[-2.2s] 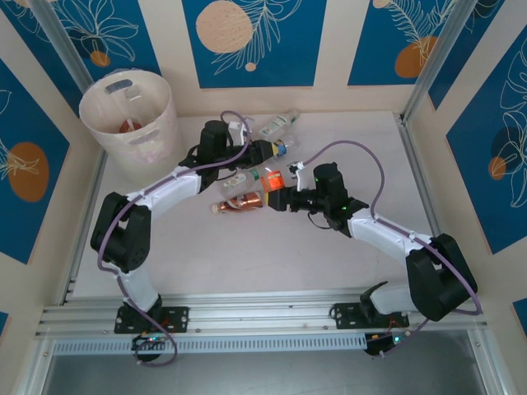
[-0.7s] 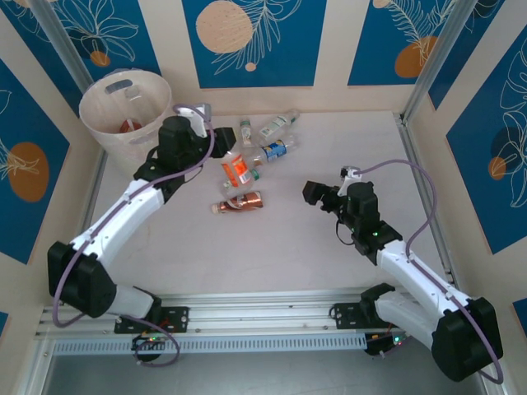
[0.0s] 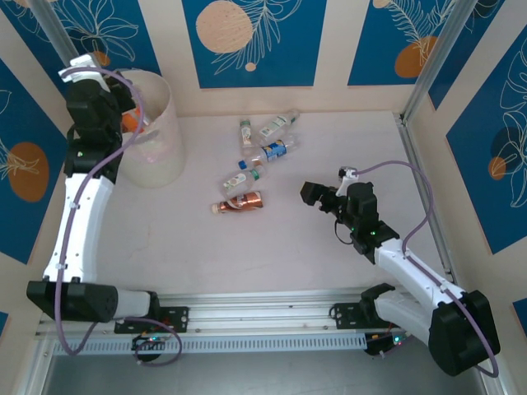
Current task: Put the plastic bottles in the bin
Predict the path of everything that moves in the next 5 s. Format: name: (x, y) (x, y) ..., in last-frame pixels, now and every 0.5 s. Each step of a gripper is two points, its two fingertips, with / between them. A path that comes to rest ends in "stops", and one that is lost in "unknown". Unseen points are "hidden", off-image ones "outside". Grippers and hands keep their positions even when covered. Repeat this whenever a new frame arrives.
robot's left gripper: (99, 81)/(113, 76) (94, 80)/(105, 73) (110, 112)/(129, 95) (107, 105)/(131, 84) (166, 100)/(197, 93) (227, 144)/(249, 163) (227, 181)/(240, 206) (243, 194)/(249, 218) (251, 192)/(255, 213) (249, 194)/(252, 207) (253, 187)/(257, 200)
robot's right gripper: (306, 184)/(329, 188) (302, 185)/(325, 189) (300, 187)/(323, 191) (300, 189)/(323, 194) (298, 190)/(322, 194) (299, 192)/(323, 195) (300, 194)/(324, 195) (300, 193)/(325, 195) stops

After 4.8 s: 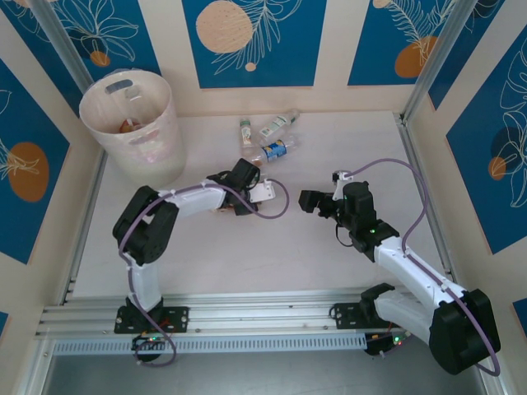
red-brown bottle: (239, 203) (247, 181) (239, 156) (191, 115) (136, 80) (110, 82) (110, 102) (115, 119) stops
robot's left gripper: (250, 194)/(253, 206) (259, 170)/(266, 182) (249, 145)/(260, 155) (197, 110)/(212, 116) (125, 54)/(144, 54) (86, 61)/(103, 58) (84, 78)/(108, 72) (72, 73)/(106, 62) (141, 74)/(175, 70) (224, 112)/(247, 134) (229, 157)/(241, 179)
robot's right gripper: (304, 192)/(329, 194) (303, 192)/(327, 193) (299, 187)/(321, 185) (293, 182)/(313, 179) (284, 180)/(304, 177) (284, 181)/(305, 177) (283, 183)/(304, 179) (284, 182)/(306, 178) (289, 180)/(312, 179) (299, 178)/(323, 182) (304, 180)/(328, 184)

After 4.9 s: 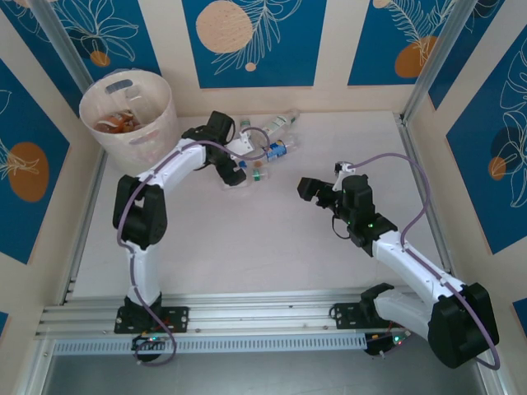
square clear bottle with green neck band: (243, 176) (243, 176) (243, 176) (245, 176) (253, 164) (247, 142) (215, 106) (162, 68) (135, 83) (147, 107) (147, 107)
robot's left gripper: (226, 154)/(239, 177) (238, 169)/(245, 188) (240, 176)/(245, 194) (242, 179)/(247, 193) (249, 168)/(255, 183) (247, 145)/(257, 159) (217, 118)/(231, 127) (152, 68)/(171, 70) (135, 93)/(150, 87) (135, 91)/(162, 79) (144, 95)/(170, 84)
robot's right gripper: (303, 180)/(328, 185) (305, 180)/(329, 185) (306, 182)/(330, 187) (307, 183)/(331, 189) (307, 183)/(331, 189) (290, 187)/(312, 185) (267, 185)/(289, 177) (268, 185)/(291, 177) (269, 185)/(293, 178) (271, 186)/(294, 179) (275, 183)/(300, 178)

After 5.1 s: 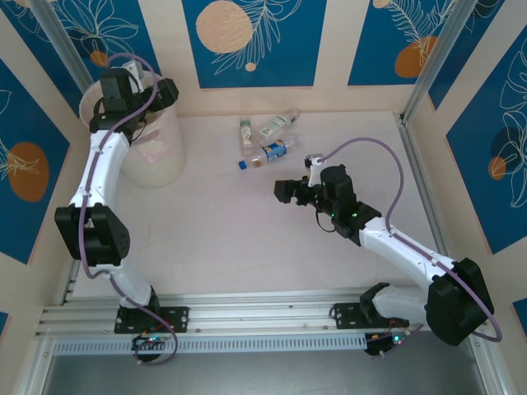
square clear bottle with green neck band: (147, 107) (150, 110) (156, 103) (160, 99) stops
blue-label Pepsi bottle: (270, 152) (270, 152) (270, 152) (270, 152) (270, 152) (273, 152) (280, 162) (291, 179) (283, 177) (275, 177) (273, 180)
robot's left gripper: (147, 98)/(173, 87) (146, 63)/(173, 55) (153, 70)/(179, 62) (206, 74)/(232, 74) (237, 144)/(261, 153) (246, 150)/(265, 163) (260, 165)/(275, 177) (260, 172)/(274, 183) (256, 174)/(270, 183) (268, 179)/(280, 190) (272, 183)/(283, 194)
robot's right gripper: (278, 182)/(303, 178) (285, 180)/(310, 180) (289, 166)/(315, 170) (297, 166)/(322, 174) (304, 165)/(327, 177) (283, 142)/(301, 159) (279, 146)/(294, 163) (290, 168)/(300, 177) (284, 164)/(293, 170) (265, 165)/(274, 170) (263, 166)/(276, 173)

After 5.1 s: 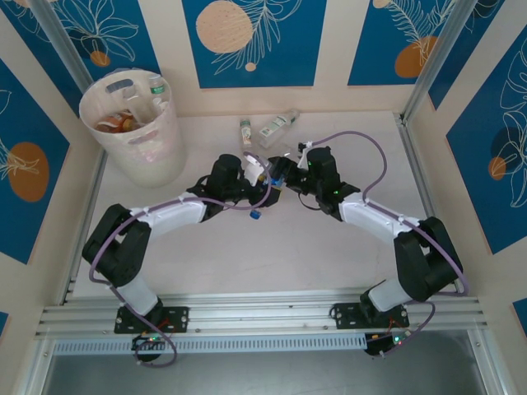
orange-label bottle: (129, 127) (129, 127) (129, 127) (129, 127) hidden hidden hidden (124, 114) stops
red-brown bottle: (112, 123) (112, 123) (112, 123) (112, 123) (112, 123) hidden hidden (107, 112) hidden hidden (107, 112)
square clear bottle with green neck band: (161, 99) (161, 99) (161, 99) (161, 99) (161, 99) (156, 93) stops
blue-label Pepsi bottle: (273, 180) (276, 178) (254, 165) (200, 121) (141, 91) (108, 89) (98, 84) (86, 66) (97, 77) (108, 88) (113, 96)
translucent white bin: (134, 128) (134, 128) (134, 128) (134, 128) (134, 128) (131, 121) (130, 117) stops
robot's left gripper: (272, 182)/(282, 192) (274, 178)/(281, 185) (250, 168)/(259, 173) (197, 125)/(210, 129) (137, 95)/(152, 95) (103, 97)/(117, 95) (100, 94)/(113, 90) (89, 84)/(101, 79) (74, 102)/(104, 87) (77, 86)/(108, 70) (136, 81)/(166, 76)
robot's right gripper: (265, 165)/(280, 173) (278, 160)/(298, 169) (314, 151)/(333, 164) (318, 155)/(339, 165) (315, 158)/(336, 168) (313, 161)/(334, 171) (311, 159)/(331, 170) (310, 162)/(331, 173) (310, 163)/(331, 175) (309, 165)/(330, 176) (308, 168)/(330, 179)

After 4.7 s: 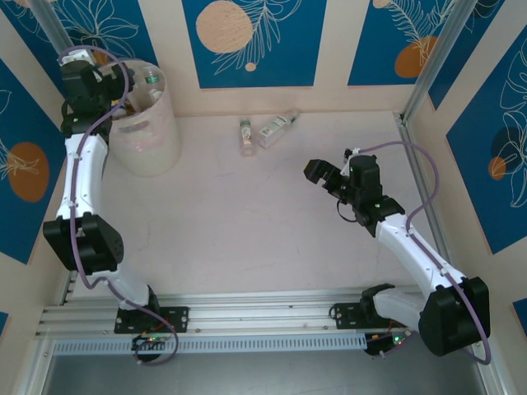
small clear bottle with green and white label: (246, 137) (246, 137) (246, 137) (246, 137) (246, 137) (246, 137) (245, 137) (240, 126) (235, 115) (230, 104) (152, 63)
robot's left gripper: (88, 83)/(119, 70) (188, 85)/(217, 89) (228, 116)/(251, 122) (231, 108)/(254, 112) (232, 135)/(255, 134) (233, 139)/(253, 139) (235, 141)/(252, 142) (237, 143)/(248, 145) (241, 136)/(253, 139) (220, 118)/(234, 121) (138, 80)/(156, 79)
robot's right gripper: (309, 166)/(330, 178) (308, 167)/(330, 179) (313, 166)/(335, 178) (310, 168)/(332, 177) (311, 169)/(333, 179) (311, 169)/(334, 179) (311, 171)/(334, 181) (311, 171)/(334, 181) (311, 170)/(334, 181) (303, 167)/(324, 177) (303, 159)/(324, 169)

